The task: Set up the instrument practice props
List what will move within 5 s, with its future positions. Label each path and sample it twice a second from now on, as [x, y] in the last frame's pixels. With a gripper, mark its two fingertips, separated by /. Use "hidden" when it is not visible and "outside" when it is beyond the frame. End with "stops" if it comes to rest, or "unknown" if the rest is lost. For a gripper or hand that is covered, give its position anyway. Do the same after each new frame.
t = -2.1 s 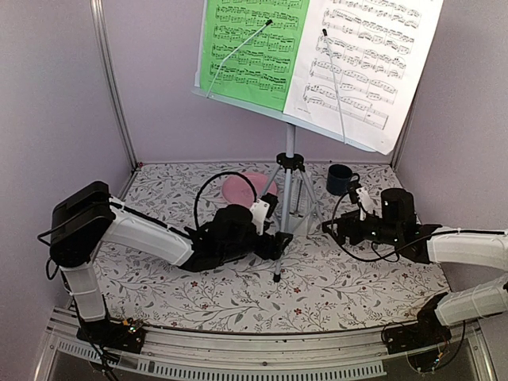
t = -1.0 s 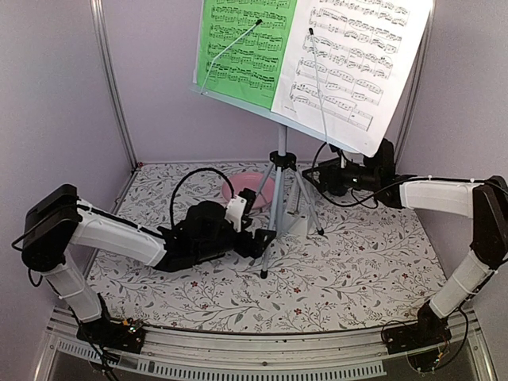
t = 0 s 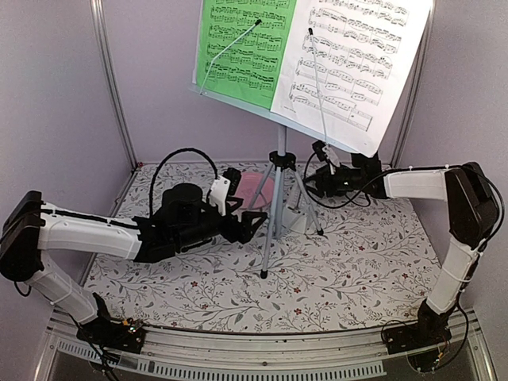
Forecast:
white metronome: [299, 207] [337, 201] [354, 215] [342, 238] [318, 265] [303, 277] [296, 276] [296, 273] [296, 270] stops
clear metronome cover: [296, 199] [332, 193] [350, 206] [343, 228] [322, 255] [306, 269] [300, 269] [299, 266] [299, 263] stops
robot's left gripper: [242, 201]/[265, 215] [239, 199]/[262, 212] [232, 193]/[255, 205] [228, 190]/[251, 202] [238, 223]/[251, 245] [255, 270]/[257, 296] [259, 276]/[261, 304] [264, 273]/[268, 312] [269, 271]/[275, 307] [272, 274]/[277, 304] [272, 275]/[277, 301]
robot's right gripper: [303, 182]/[311, 175] [336, 176]/[349, 171] [354, 186]/[368, 182] [349, 209]/[360, 204] [327, 238]/[332, 228] [312, 261]/[310, 243] [306, 262]/[300, 240] [304, 258]/[300, 236] [303, 255]/[300, 233] stops

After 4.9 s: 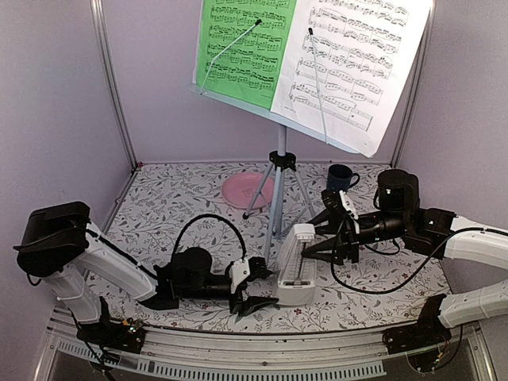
white metronome: [296, 268] [296, 268] [288, 274] [279, 278] [275, 280] [267, 282] [251, 284] [246, 292] [242, 294] [234, 295] [230, 292]
clear metronome cover: [298, 260] [298, 260] [290, 267] [280, 272] [275, 273] [268, 276] [254, 278] [251, 286] [246, 289] [232, 289] [226, 286]
robot's left gripper: [272, 275]/[277, 301] [271, 272]/[277, 303] [263, 250]/[272, 290] [269, 249]/[275, 287] [277, 250]/[280, 284] [274, 250]/[277, 280] [260, 251]/[259, 280] [258, 264]/[256, 292] [251, 265]/[251, 293] [241, 261]/[244, 291] [239, 267]/[239, 290]
robot's right gripper: [302, 253]/[300, 231] [302, 252]/[300, 231] [291, 255]/[290, 235] [277, 262]/[276, 241] [272, 265]/[270, 244] [271, 264]/[269, 242] [269, 258]/[268, 232] [269, 258]/[268, 229] [269, 261]/[269, 232] [269, 262]/[269, 231] [273, 267]/[274, 239]

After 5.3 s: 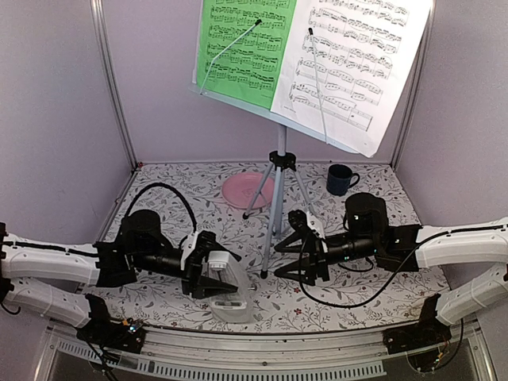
white metronome: [229, 291] [235, 279] [239, 272] [239, 269] [238, 267] [238, 264] [238, 264] [239, 263] [239, 262] [239, 262] [242, 259]
clear metronome cover: [224, 284] [225, 278] [227, 275] [228, 273] [229, 270] [230, 267] [231, 267] [232, 266] [232, 266] [233, 267] [238, 268]
robot's left gripper: [240, 261]/[236, 288] [247, 243]/[240, 277] [249, 249]/[241, 283] [250, 248]/[242, 282] [250, 245]/[243, 279] [250, 240]/[245, 274] [250, 239]/[245, 273] [251, 240]/[247, 274] [251, 240]/[247, 273] [251, 240]/[247, 274] [256, 246]/[250, 281]
robot's right gripper: [276, 272]/[276, 249] [275, 282]/[274, 263] [272, 284]/[270, 273] [268, 278]/[267, 268] [265, 274]/[266, 262] [264, 271]/[265, 267] [263, 272]/[266, 263] [262, 268]/[265, 259] [264, 267]/[266, 263] [262, 265]/[262, 265] [266, 256]/[266, 255]

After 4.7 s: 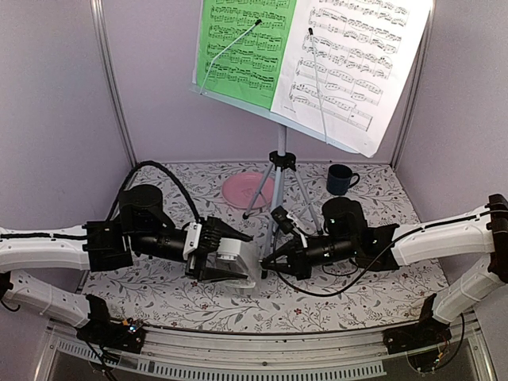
white metronome: [238, 263] [245, 256] [249, 266] [250, 273] [258, 279] [282, 280] [296, 283] [296, 287] stops
clear metronome cover: [233, 268] [242, 268] [247, 277] [247, 283] [250, 282] [278, 277] [292, 279] stops
robot's left gripper: [251, 243]/[246, 277] [261, 257]/[255, 292] [268, 274]/[258, 304] [268, 275]/[259, 306] [271, 259]/[263, 291] [301, 254]/[290, 282] [318, 260]/[304, 284] [320, 268]/[304, 289] [313, 257]/[291, 291] [264, 231]/[274, 265] [264, 269]/[288, 300]
robot's right gripper: [263, 263]/[263, 263] [269, 254]/[269, 254] [271, 259]/[271, 260] [274, 259]/[275, 263] [291, 260]/[296, 258] [307, 252]/[316, 243] [310, 256]/[322, 249] [312, 259]/[326, 252] [313, 251]/[326, 244] [310, 252]/[322, 243] [310, 248]/[322, 238]

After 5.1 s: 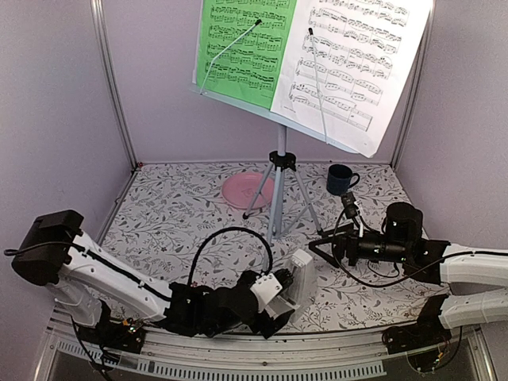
white metronome: [294, 287] [294, 284] [291, 279] [290, 277] [290, 277] [290, 277] [290, 277] [290, 277] stops
clear metronome cover: [291, 281] [289, 276] [284, 272] [282, 271] [282, 271] [282, 271] [282, 271] [250, 242] [219, 227] [195, 240] [178, 249]
robot's left gripper: [269, 279]/[292, 310] [263, 281]/[291, 307] [258, 271]/[279, 301] [280, 246]/[296, 268] [281, 243]/[294, 258] [284, 245]/[295, 259] [283, 249]/[292, 264] [267, 230]/[276, 247] [199, 201]/[211, 205] [183, 230]/[194, 232] [193, 230]/[197, 230]
robot's right gripper: [309, 246]/[322, 236] [311, 245]/[324, 233] [308, 237]/[319, 227] [299, 241]/[309, 237] [297, 243]/[306, 241] [297, 244]/[305, 241] [297, 245]/[304, 241] [296, 244]/[303, 240] [295, 243]/[304, 237] [289, 237]/[299, 232] [289, 237]/[300, 232]

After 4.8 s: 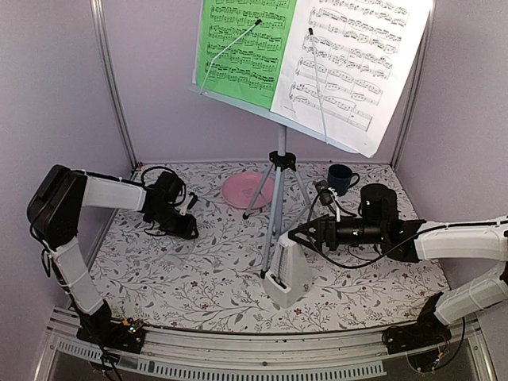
robot's left gripper: [186, 234]/[197, 236] [188, 229]/[203, 231] [191, 207]/[206, 216] [240, 249]/[247, 261] [278, 250]/[282, 256] [285, 253]/[286, 254] [294, 259]/[294, 260] [285, 267]/[286, 269] [268, 254]/[277, 269] [271, 250]/[287, 275] [293, 259]/[306, 287]

